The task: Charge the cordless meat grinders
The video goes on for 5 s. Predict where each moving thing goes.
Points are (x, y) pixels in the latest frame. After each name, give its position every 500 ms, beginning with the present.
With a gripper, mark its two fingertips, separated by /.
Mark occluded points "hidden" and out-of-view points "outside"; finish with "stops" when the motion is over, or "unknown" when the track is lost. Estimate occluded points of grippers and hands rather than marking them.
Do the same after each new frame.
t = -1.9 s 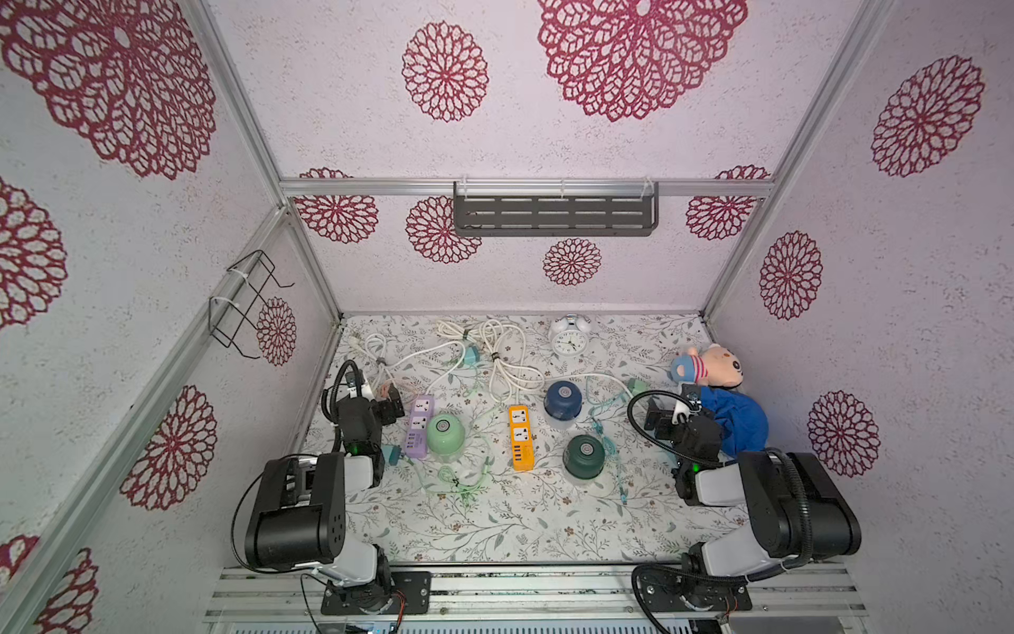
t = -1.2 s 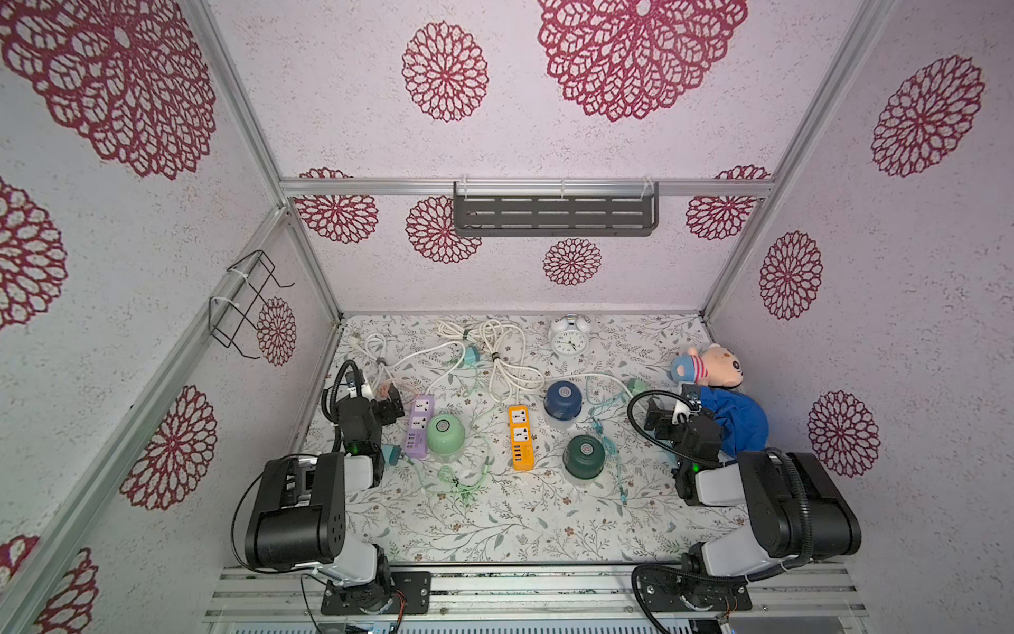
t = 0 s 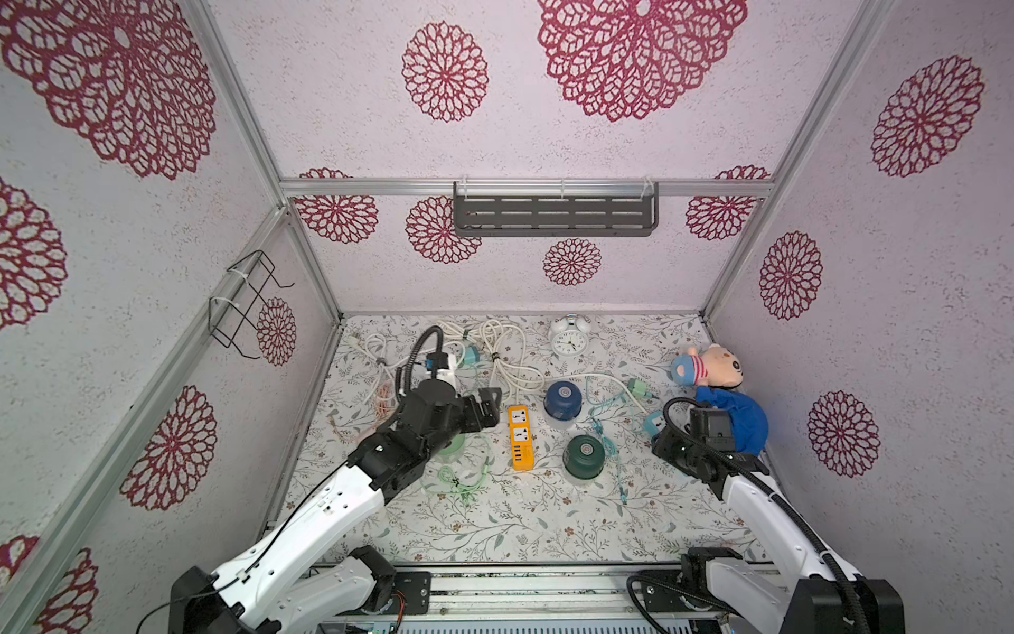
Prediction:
teal charging cable: (610, 441) (610, 441) (610, 441) (610, 441) (610, 431) (602, 399) (596, 372) (594, 353) (593, 348) (591, 354) (591, 374)
robot's left gripper: (460, 398)/(499, 391) (489, 435)/(528, 428) (485, 437)/(521, 428) (484, 436)/(520, 427) (495, 428)/(529, 420) (538, 395)/(562, 390) (563, 388)/(578, 382) (576, 385)/(582, 378) (583, 376)/(585, 369) stops
robot's right gripper: (652, 439)/(669, 450) (619, 471)/(638, 478) (613, 462)/(626, 465) (618, 463)/(622, 464) (627, 448)/(629, 449) (616, 402)/(617, 403) (600, 360)/(600, 361) (600, 345)/(600, 347) (598, 340)/(598, 341) (597, 347)/(597, 348) (596, 344)/(598, 358)

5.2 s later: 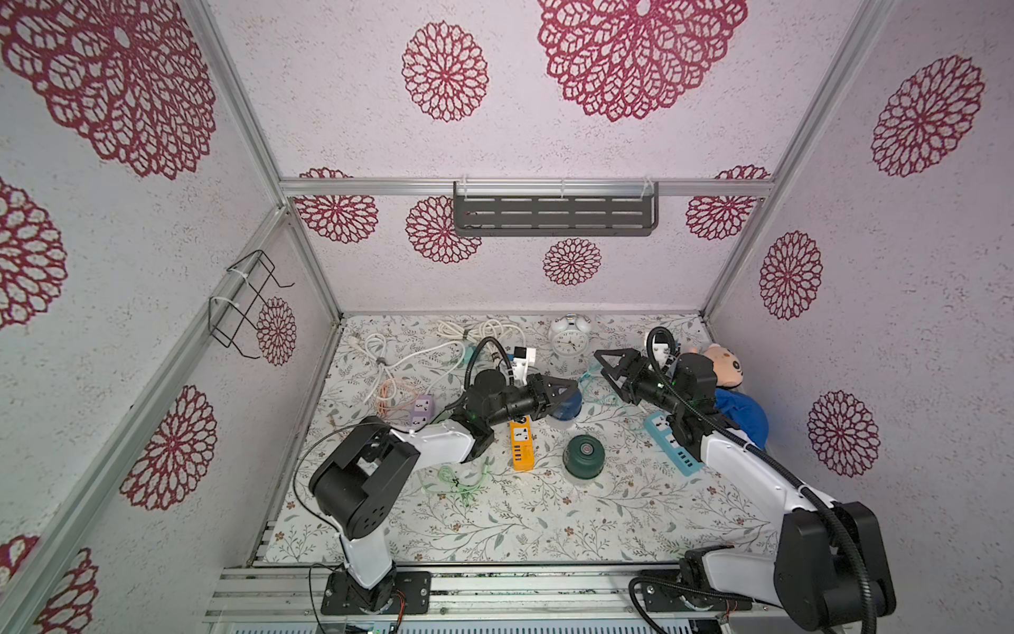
teal charging cable: (591, 382) (575, 396) (561, 404) (556, 405) hidden hidden hidden (653, 412) (653, 412) (653, 412) (622, 406)
robot's left gripper: (574, 386)/(576, 383) (547, 390)/(552, 390) (530, 415)/(533, 416) (534, 413)/(537, 414) (524, 405)/(537, 408) (519, 394)/(528, 379) (550, 384)/(554, 367) (555, 376)/(556, 364) (552, 392)/(555, 375) (554, 383)/(556, 375) (556, 383)/(556, 379)
robot's right gripper: (596, 353)/(602, 370) (587, 377)/(609, 376) (558, 417)/(572, 398) (538, 422)/(547, 401) (539, 412)/(540, 410) (562, 395)/(563, 393) (558, 388)/(560, 386) (558, 384)/(559, 383) (560, 385)/(562, 383) (560, 382)/(562, 380) (556, 392)/(572, 375)

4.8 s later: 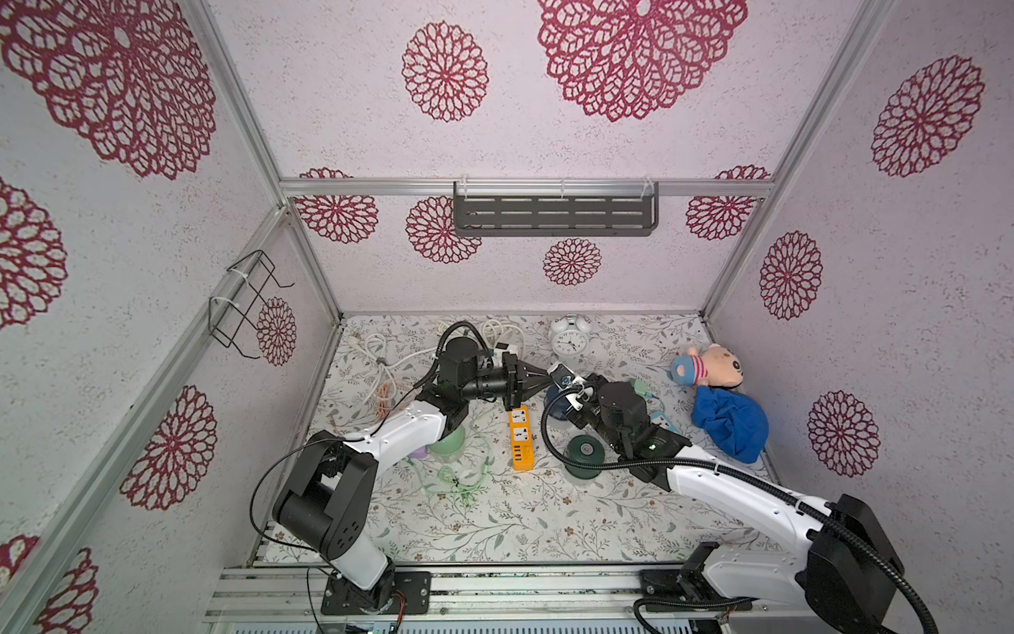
teal charging cable: (653, 412) (577, 396) (567, 409) hidden hidden hidden hidden (642, 406) (637, 441) (638, 463) (637, 468)
robot's left gripper: (554, 381)/(555, 377) (546, 388)/(548, 385) (533, 404)/(535, 404) (531, 412)/(534, 411) (532, 412)/(534, 411) (530, 413)/(536, 410) (501, 394)/(514, 386) (518, 420)/(550, 425) (524, 433)/(558, 440) (519, 432)/(553, 435) (510, 430)/(544, 430)
robot's right gripper: (561, 380)/(564, 377) (569, 400)/(601, 375) (573, 400)/(586, 389) (546, 417)/(555, 405) (535, 421)/(542, 409) (535, 418)/(537, 415) (539, 413)/(541, 411) (669, 353)/(672, 353) (626, 425)/(629, 424) (611, 435)/(613, 434) (598, 444)/(600, 444)

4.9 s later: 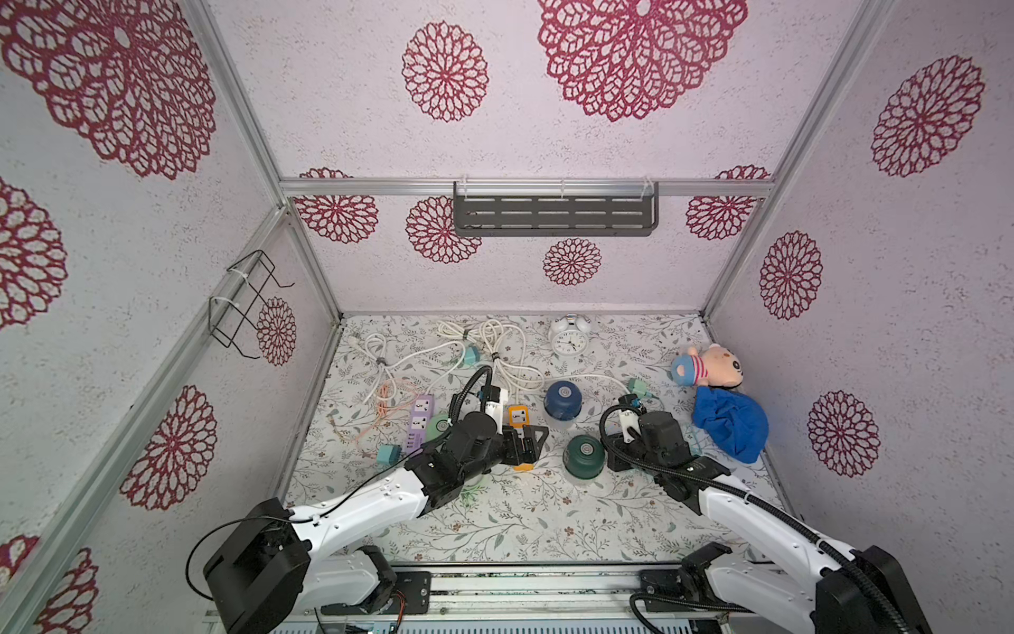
dark green meat grinder: (583, 456) (563, 466) (543, 475) (537, 477) (537, 477) (542, 476) (547, 475) (547, 475) (548, 475) (548, 472) (548, 466)
teal charging cable: (637, 468) hidden hidden (610, 496) (612, 499) (613, 499) (616, 499) (620, 498) (616, 491) stops
robot's left gripper: (512, 430)/(547, 430) (498, 429)/(532, 428) (480, 440)/(516, 439) (474, 420)/(511, 420) (466, 437)/(500, 440) (484, 455)/(515, 458) (507, 444)/(537, 447) (491, 461)/(530, 475) (507, 492)/(544, 515) (518, 475)/(555, 495) (527, 466)/(563, 486)
robot's right gripper: (601, 442)/(604, 441) (584, 459)/(586, 458) (566, 481)/(568, 480) (565, 480)/(567, 479) (573, 474)/(575, 473) (571, 472)/(573, 471) (580, 473)/(583, 472) (586, 471)/(588, 470) (571, 461)/(573, 461) (562, 455)/(565, 454) (559, 459)/(561, 459)

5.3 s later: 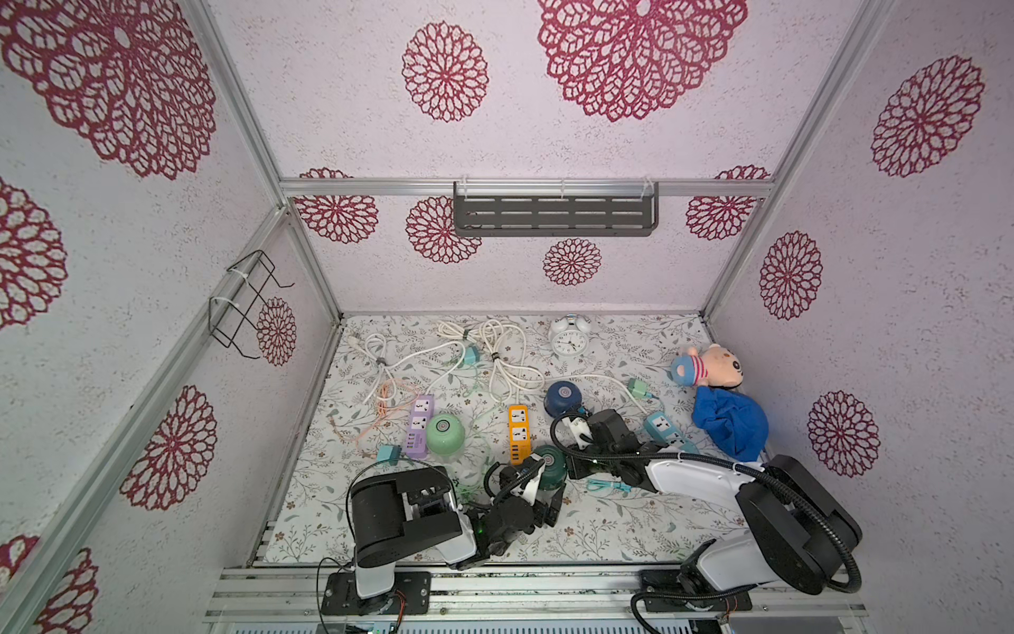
dark green meat grinder: (547, 466) (539, 470) (534, 470) (530, 470) (522, 460) (513, 429) (509, 418) stops
teal charging cable: (610, 485) (602, 486) (599, 488) (601, 489) (610, 486) (617, 470) (607, 463) stops
robot's left gripper: (527, 464)/(563, 485) (520, 468)/(556, 488) (517, 467)/(554, 486) (515, 468)/(548, 485) (513, 459)/(547, 478) (490, 426)/(522, 446) (492, 416)/(523, 439) stops
robot's right gripper: (557, 460)/(559, 459) (553, 471)/(554, 470) (551, 475)/(553, 474) (553, 475)/(555, 475) (568, 465)/(570, 464) (567, 441)/(569, 439) (549, 438)/(551, 436) (540, 441)/(542, 439) stops

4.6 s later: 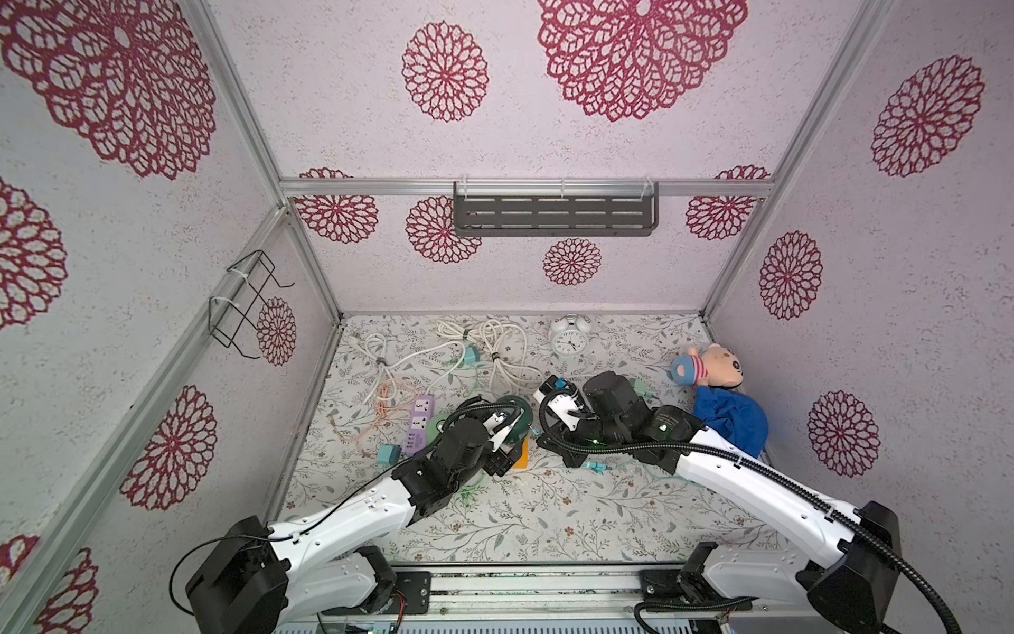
robot's left gripper: (492, 411)/(521, 440) (492, 411)/(520, 440) (493, 413)/(520, 443) (493, 414)/(520, 444) (495, 415)/(521, 446) (497, 418)/(523, 450) (500, 423)/(526, 454) stops

